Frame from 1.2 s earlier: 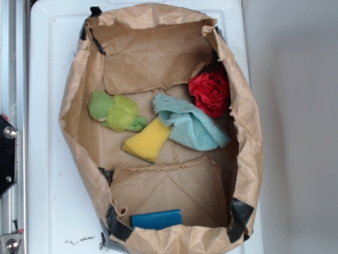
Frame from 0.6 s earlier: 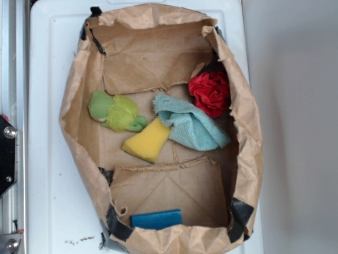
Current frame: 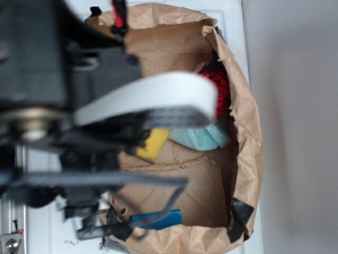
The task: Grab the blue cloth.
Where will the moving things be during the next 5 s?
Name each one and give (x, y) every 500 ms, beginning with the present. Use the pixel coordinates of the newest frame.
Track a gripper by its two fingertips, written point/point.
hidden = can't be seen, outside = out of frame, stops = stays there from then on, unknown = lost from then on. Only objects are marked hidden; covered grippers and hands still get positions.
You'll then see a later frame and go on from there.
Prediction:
robot's right gripper: (98, 109)/(103, 181) (148, 99)/(153, 163) (171, 102)/(170, 164) (174, 98)/(172, 153) (173, 97)/(172, 153) (181, 106)/(178, 158) (189, 113)/(183, 162) (190, 131)/(178, 178) (192, 134)/(183, 181) (204, 136)/(200, 182) (202, 144)/(201, 169)

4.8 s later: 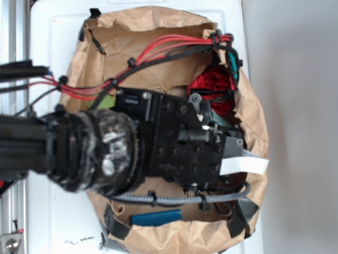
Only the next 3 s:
light blue cloth: (191, 123) (191, 125) hidden (181, 125) (174, 120) (168, 113) (166, 108)
robot's right gripper: (203, 141)/(200, 174) (203, 146)/(202, 162) (189, 142)/(189, 156) (167, 119)/(167, 134) (164, 101)/(164, 118) (158, 103)/(157, 122) (161, 105)/(161, 125)

